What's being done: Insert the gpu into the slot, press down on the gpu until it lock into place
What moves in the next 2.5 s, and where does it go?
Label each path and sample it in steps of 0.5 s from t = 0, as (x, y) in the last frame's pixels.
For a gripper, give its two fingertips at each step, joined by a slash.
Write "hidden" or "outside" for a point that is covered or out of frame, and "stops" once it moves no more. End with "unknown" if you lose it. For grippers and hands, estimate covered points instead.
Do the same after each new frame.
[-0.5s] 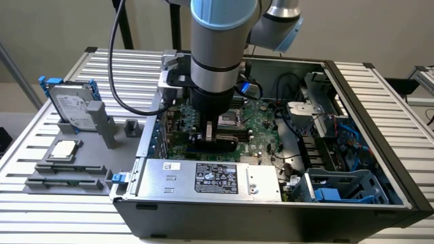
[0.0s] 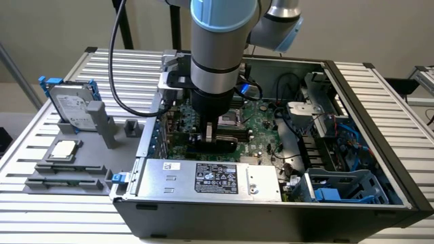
gripper: (210, 134)/(210, 140) (210, 133)/(211, 141) (210, 129)/(210, 137) (210, 122)/(210, 131) (210, 119)/(210, 120) (210, 119)/(210, 119)

